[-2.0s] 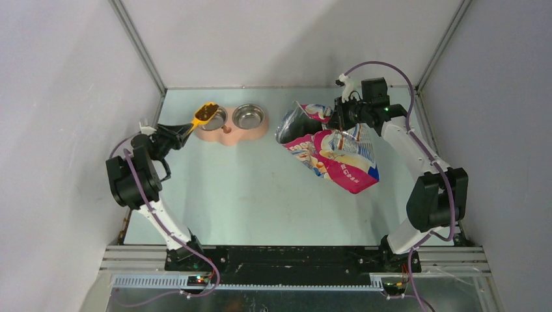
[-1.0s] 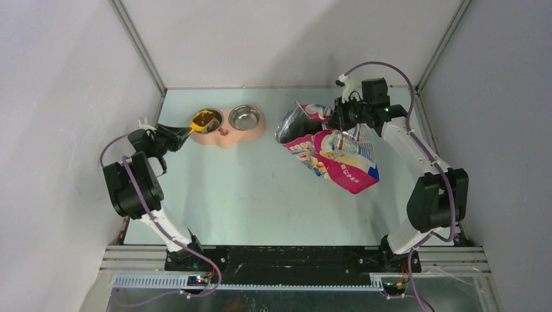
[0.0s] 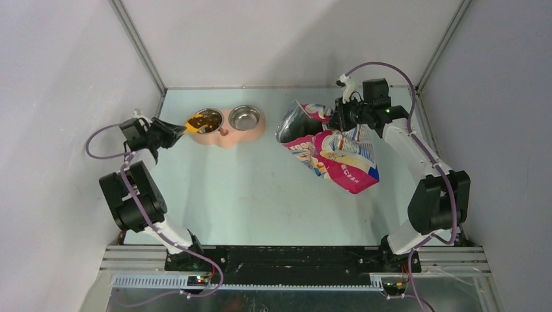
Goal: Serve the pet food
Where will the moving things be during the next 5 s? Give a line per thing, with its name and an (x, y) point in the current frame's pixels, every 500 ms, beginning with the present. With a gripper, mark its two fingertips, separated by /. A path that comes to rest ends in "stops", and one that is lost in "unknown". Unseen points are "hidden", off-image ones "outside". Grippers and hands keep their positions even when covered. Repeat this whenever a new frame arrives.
yellow scoop: (195, 125) (191, 124) (192, 119) (194, 122) (204, 113) (236, 112) (275, 123) (284, 127) (291, 131) (296, 134) (301, 137)
robot's left gripper: (183, 131)/(185, 128) (182, 129)/(185, 126) (186, 118)/(189, 116) (189, 124)/(193, 123) (192, 119)/(195, 117) (223, 115)/(225, 114) (260, 125)/(263, 125) (268, 130)/(272, 130) (282, 145)/(286, 146) (291, 149)/(294, 150) (298, 153)/(301, 153)
robot's right gripper: (328, 125)/(328, 125) (329, 125)/(329, 125) (329, 125)/(329, 125) (328, 125)/(328, 125) (326, 126)/(326, 126) (325, 127)/(325, 127) (323, 128)/(323, 128) (317, 131)/(317, 131) (317, 131)/(317, 131) (320, 130)/(320, 130) (326, 131)/(326, 131)

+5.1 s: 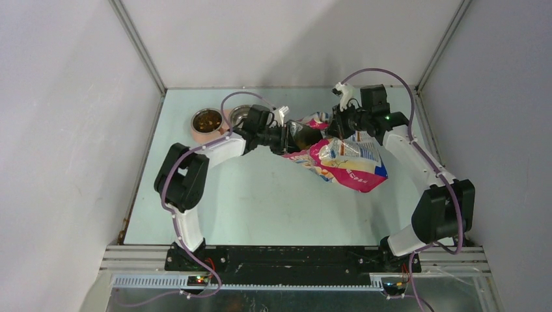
yellow scoop: (303, 138) (307, 140) (308, 138) (304, 133) (301, 133) (300, 135) (305, 137) (310, 138) (314, 139) (317, 139) (314, 136)
robot's left gripper: (300, 154)/(302, 154) (309, 154)/(310, 153) (297, 142)/(298, 141) (286, 137)/(287, 136) (282, 137)/(282, 135) (280, 141)/(282, 139) (294, 142)/(296, 141) (311, 151)/(314, 150) (319, 150)/(320, 149) (317, 144)/(317, 142) (306, 141)/(306, 139)
robot's right gripper: (327, 132)/(327, 132) (331, 131)/(331, 131) (331, 131)/(331, 131) (332, 130)/(332, 130) (334, 128)/(334, 128) (327, 130)/(327, 130) (334, 126)/(334, 126) (331, 128)/(331, 128) (334, 129)/(334, 129) (338, 127)/(338, 127) (340, 127)/(340, 127)

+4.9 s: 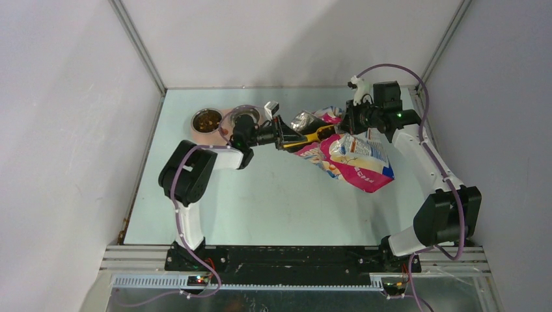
yellow scoop: (314, 136) (312, 135) (307, 134) (302, 133) (301, 134) (305, 137) (310, 134) hidden (316, 138) (313, 137) (309, 135)
robot's left gripper: (307, 141)/(307, 139) (299, 143)/(298, 141) (292, 141)/(291, 139) (285, 138)/(284, 136) (284, 144)/(284, 142) (295, 143)/(298, 141) (313, 154)/(316, 153) (323, 150)/(324, 148) (315, 147)/(316, 145) (303, 147)/(303, 145) (295, 145)/(294, 143)

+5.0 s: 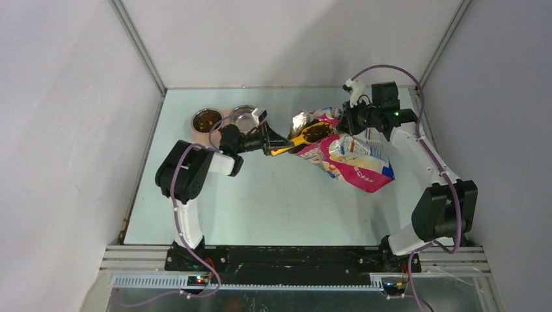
yellow scoop: (309, 135) (305, 136) (303, 135) (307, 138) (315, 137) hidden hidden (320, 139) (315, 138) (312, 136) (309, 135)
robot's left gripper: (294, 145)/(294, 143) (291, 145)/(291, 143) (289, 145)/(289, 143) (290, 146)/(292, 144) (312, 151)/(315, 150) (328, 151)/(330, 150) (328, 150)/(329, 148) (311, 151)/(311, 149) (299, 152)/(299, 150) (294, 148)/(294, 146) (294, 149)/(294, 147)
robot's right gripper: (337, 128)/(337, 128) (326, 132)/(326, 132) (326, 132)/(326, 132) (330, 132)/(330, 132) (332, 132)/(332, 132) (335, 132)/(335, 132) (340, 131)/(340, 131) (342, 130)/(342, 130) (344, 129)/(344, 129) (342, 131)/(342, 131) (339, 131)/(339, 131)

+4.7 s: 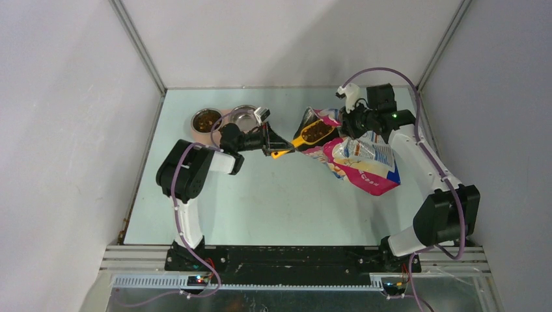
yellow scoop: (310, 135) (308, 135) (306, 133) (304, 131) (304, 132) (305, 132) (303, 131) (296, 128) (287, 123) (273, 117) (256, 112)
robot's left gripper: (294, 148)/(294, 147) (294, 149)/(293, 148) (288, 146)/(288, 144) (288, 145)/(288, 143) (289, 146)/(289, 144) (289, 147)/(289, 145) (286, 145)/(286, 143) (281, 144)/(280, 142) (274, 141)/(273, 139) (261, 133)/(260, 131) (244, 128)/(243, 126)
robot's right gripper: (342, 131)/(342, 131) (339, 131)/(339, 131) (346, 128)/(346, 128) (344, 129)/(344, 129) (338, 131)/(338, 131) (344, 129)/(344, 129) (350, 126)/(350, 126) stops

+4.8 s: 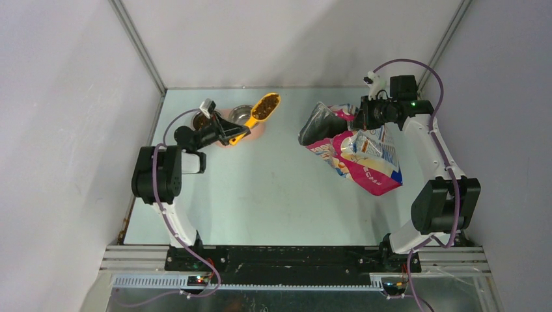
yellow scoop: (260, 113) (247, 109) (244, 111) (241, 112) (238, 113) (237, 118) stops
robot's left gripper: (249, 130)/(249, 128) (238, 127)/(237, 125) (236, 127)/(235, 125) (233, 128)/(232, 126) (232, 128)/(231, 126) (232, 133)/(232, 131) stops

